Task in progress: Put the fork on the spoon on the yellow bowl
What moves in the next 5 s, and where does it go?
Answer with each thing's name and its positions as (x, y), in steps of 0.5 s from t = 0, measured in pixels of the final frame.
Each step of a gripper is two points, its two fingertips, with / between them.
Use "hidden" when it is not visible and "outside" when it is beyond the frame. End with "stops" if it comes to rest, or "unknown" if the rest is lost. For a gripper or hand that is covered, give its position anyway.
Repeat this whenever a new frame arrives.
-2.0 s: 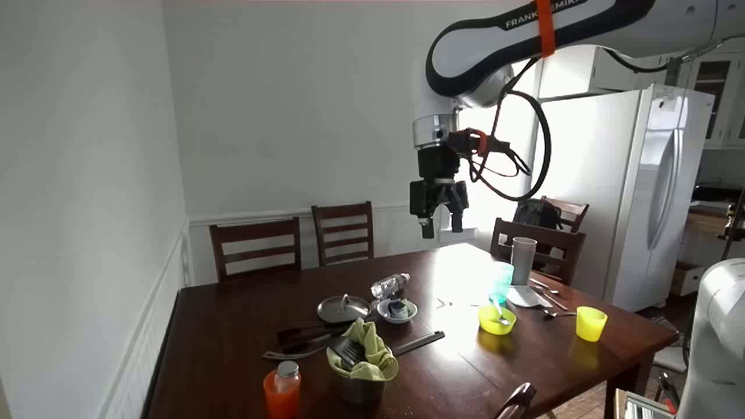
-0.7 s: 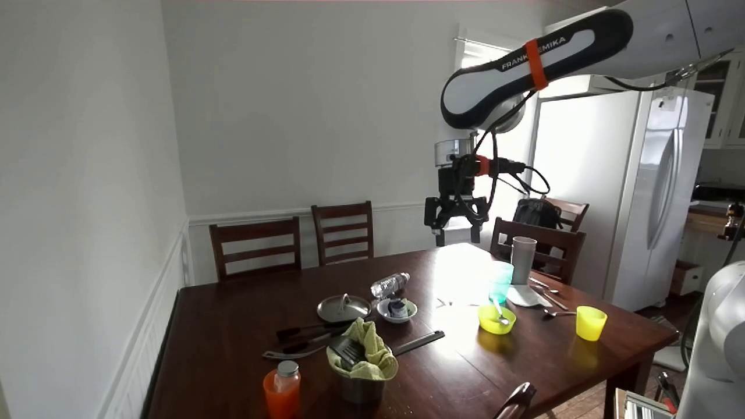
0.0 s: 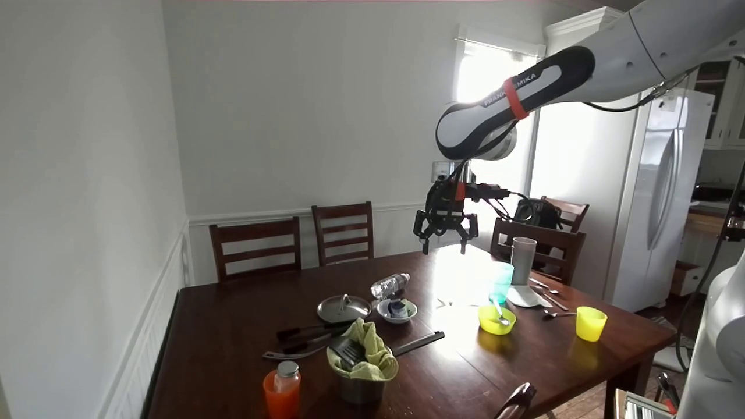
gripper: (462, 253)/(427, 253) (462, 259)/(431, 254) (465, 273)/(438, 265) (469, 277)/(442, 269) (470, 293)/(450, 283) (469, 297)/(453, 286) (470, 298)/(454, 287) (473, 300)/(460, 289) (466, 307)/(454, 296) (460, 308)/(454, 301) (455, 306)/(454, 305)

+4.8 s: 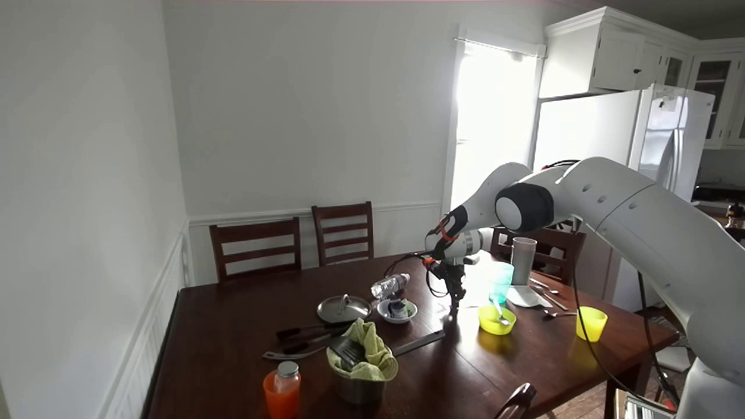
silver fork: (459, 306) (453, 304) (463, 304) (474, 305) (484, 305) (490, 308) (496, 312) (499, 315) stops
gripper: (457, 307)/(455, 304) (451, 305)/(450, 304) (461, 296)/(459, 295) (483, 300)/(481, 300) (486, 301)/(484, 301) (490, 304)/(488, 304) (496, 307)/(493, 307) (499, 310)/(497, 310) stops

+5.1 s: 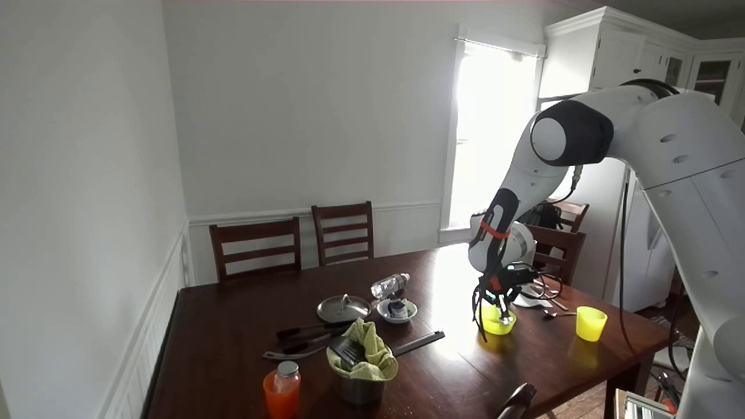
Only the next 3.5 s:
gripper: (506, 311)/(503, 311) (505, 312)/(502, 312) (505, 313)/(502, 313) (504, 313)/(501, 314) (511, 312)/(494, 314) (514, 307)/(487, 310) (512, 294)/(484, 297) (513, 275)/(485, 279)

